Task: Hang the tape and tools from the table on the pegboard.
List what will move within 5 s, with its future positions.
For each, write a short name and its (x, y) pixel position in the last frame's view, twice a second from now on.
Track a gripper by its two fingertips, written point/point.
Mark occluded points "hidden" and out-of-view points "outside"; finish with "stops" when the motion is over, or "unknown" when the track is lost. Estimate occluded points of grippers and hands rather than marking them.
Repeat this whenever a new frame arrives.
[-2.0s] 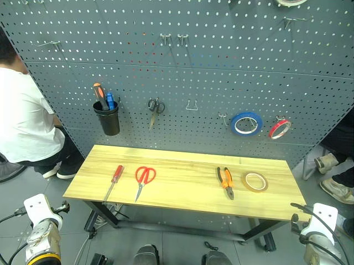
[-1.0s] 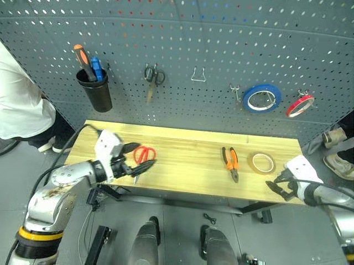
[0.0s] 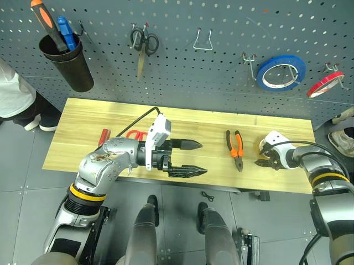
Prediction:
yellow tape roll: (269, 147) (265, 121) (260, 88) (252, 79) (247, 80) (244, 77) (251, 76) (253, 77) (259, 81) (263, 79) (265, 80)
orange and black pliers: (236, 150) (235, 149) (234, 148) (236, 149) (236, 149) (237, 149) (238, 150) (233, 129) (228, 12) (228, 12) (228, 33)
red-handled scissors: (136, 149) (136, 148) (135, 148) (136, 147) (138, 147) (138, 146) (139, 146) (140, 145) (144, 144) stops
red-handled screwdriver: (100, 149) (100, 149) (99, 149) (100, 148) (100, 147) (101, 146) (102, 145) (103, 145) (108, 144) stops
left gripper: (208, 171)/(203, 146) (205, 136)/(200, 119) (202, 92)/(195, 86) (196, 83)/(188, 80) (183, 121)/(175, 112) (170, 172)/(164, 153) (171, 168)/(164, 148) (165, 139)/(156, 125) (134, 36)/(126, 39) (142, 35)/(133, 38) (145, 74)/(136, 75)
right gripper: (254, 162)/(262, 150) (250, 138)/(256, 130) (243, 109)/(249, 103) (234, 106)/(243, 98) (227, 138)/(244, 118) (230, 145)/(237, 131) (231, 148)/(236, 136) (225, 127)/(229, 118) (215, 6)/(222, 2) (216, 4)/(224, 7) (210, 45)/(247, 26)

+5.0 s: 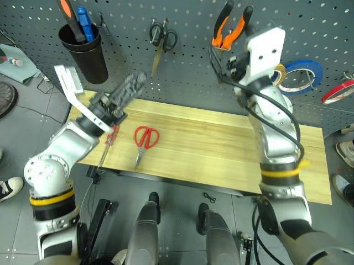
yellow tape roll: (265, 80) (257, 78) (249, 76) (251, 75) (252, 74) (252, 76) (251, 76) (250, 74) (253, 73) (258, 72) (267, 76)
orange and black pliers: (228, 33) (222, 31) (215, 29) (215, 27) (217, 26) (220, 27) (218, 28) (217, 26) (220, 24) (225, 23) (229, 26)
red-handled scissors: (144, 144) (142, 144) (139, 144) (145, 120) (153, 89) (156, 65) (150, 49) (148, 44) (150, 41) (154, 38) (164, 40)
red-handled screwdriver: (109, 144) (106, 144) (102, 144) (101, 144) (101, 143) hidden hidden hidden hidden (112, 141) (119, 114)
left gripper: (145, 74)/(136, 75) (146, 114)/(132, 114) (147, 155)/(129, 153) (145, 133)/(137, 132) (148, 106)/(143, 106) (151, 87)/(145, 86) (152, 103)/(127, 101) (130, 124)/(105, 122) (120, 132)/(102, 129) (118, 139)/(110, 136) (128, 109)/(117, 105)
right gripper: (210, 45)/(247, 26) (204, 102)/(227, 82) (198, 160)/(207, 137) (194, 132)/(207, 106) (189, 98)/(206, 67) (183, 72)/(203, 43) (181, 95)/(198, 68) (171, 129)/(185, 105) (166, 137)/(178, 112) (165, 140)/(178, 116) (168, 73)/(188, 55)

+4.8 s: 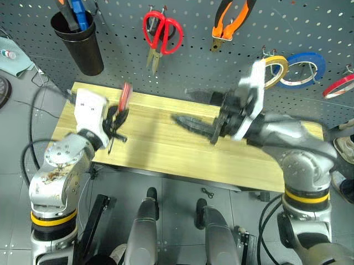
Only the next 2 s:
yellow tape roll: (267, 73) (267, 82) hidden (270, 81) (264, 84)
orange and black pliers: (229, 23) (228, 30) (231, 30) (235, 30) (233, 38)
red-handled scissors: (161, 38) (169, 43) (168, 43) (169, 43) (170, 51)
red-handled screwdriver: (119, 114) hidden (100, 25) (102, 27) (107, 37)
left gripper: (128, 109)/(117, 105) outside (108, 0)/(83, 0) (135, 34)/(108, 26) (169, 126)/(148, 113)
right gripper: (171, 116)/(185, 92) (163, 7)/(191, 0) (164, 19)/(192, 5) (176, 86)/(198, 67) (207, 150)/(226, 137)

